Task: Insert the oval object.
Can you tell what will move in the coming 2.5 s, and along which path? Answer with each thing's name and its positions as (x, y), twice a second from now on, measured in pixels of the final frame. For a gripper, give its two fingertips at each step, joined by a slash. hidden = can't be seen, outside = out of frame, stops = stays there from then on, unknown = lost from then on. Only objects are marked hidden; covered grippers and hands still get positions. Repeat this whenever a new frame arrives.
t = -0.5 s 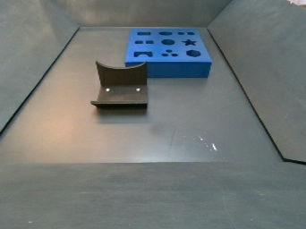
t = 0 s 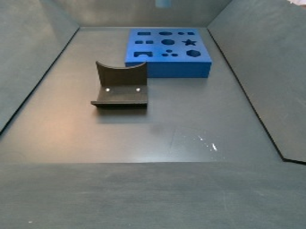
light blue oval peg: (163, 2) (165, 11) (167, 16) (167, 18) (167, 24) (166, 32)
robot gripper: outside (157, 8)/(175, 8) (158, 13)/(175, 12) (159, 15)/(175, 14) (159, 21)/(175, 21) (158, 30)/(175, 30)

